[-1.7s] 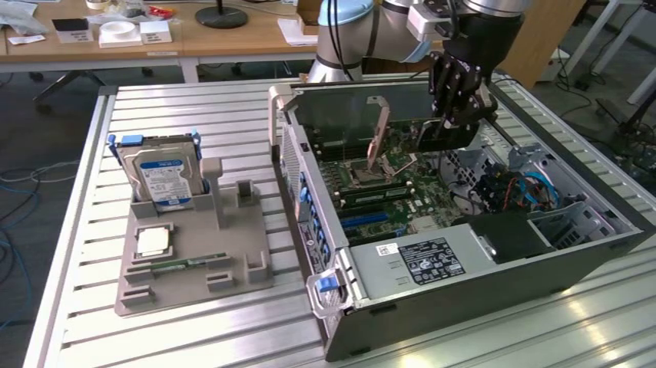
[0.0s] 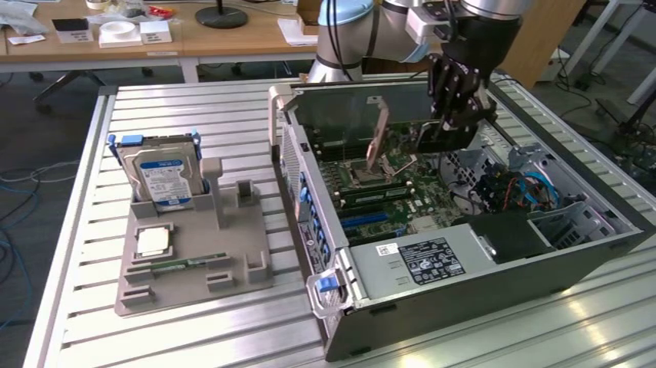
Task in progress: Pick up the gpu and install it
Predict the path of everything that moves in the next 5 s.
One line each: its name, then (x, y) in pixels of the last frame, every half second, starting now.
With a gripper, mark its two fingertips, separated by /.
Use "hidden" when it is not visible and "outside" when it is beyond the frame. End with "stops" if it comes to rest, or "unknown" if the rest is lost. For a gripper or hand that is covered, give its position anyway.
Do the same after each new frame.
graphics card with metal bracket: (425, 139) (424, 141) (423, 144) (421, 145) (420, 145) stops
gripper: (434, 130)/(439, 138) (432, 134)/(437, 141) (431, 136)/(436, 144) (431, 137)/(435, 145) (430, 137)/(434, 145) (428, 138)/(432, 145) stops

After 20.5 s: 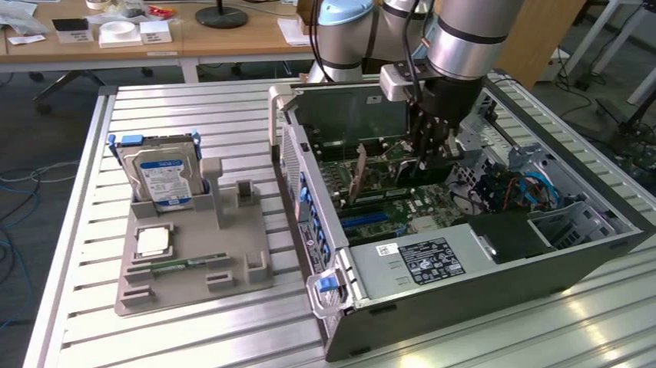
graphics card with metal bracket: (402, 174) (401, 176) (400, 179) (399, 181) (396, 182) (394, 183) (391, 185) stops
gripper: (413, 167)/(417, 175) (412, 169)/(416, 177) (410, 172)/(414, 180) (409, 174)/(413, 182) (405, 175)/(408, 183) (402, 176)/(406, 184) (401, 178)/(405, 186) stops

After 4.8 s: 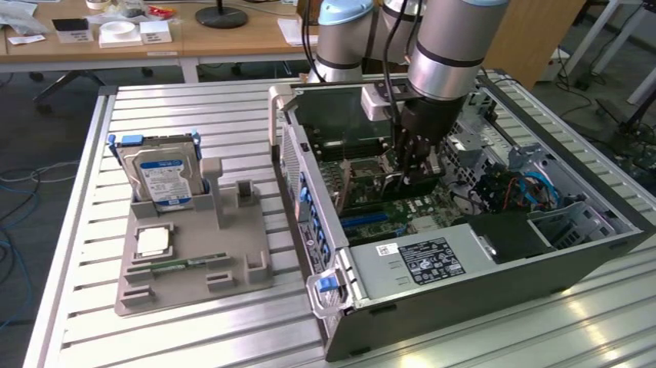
graphics card with metal bracket: (388, 187) (388, 187) (388, 187) (388, 188) (388, 189) (386, 191) (385, 192) (383, 194) (382, 196) stops
gripper: (398, 180)/(402, 188) (398, 180)/(402, 188) (398, 181)/(402, 189) (398, 181)/(402, 189) (398, 182)/(401, 190) (398, 184)/(402, 192) (397, 185)/(401, 194) (394, 187)/(398, 195) (391, 189)/(395, 197) stops

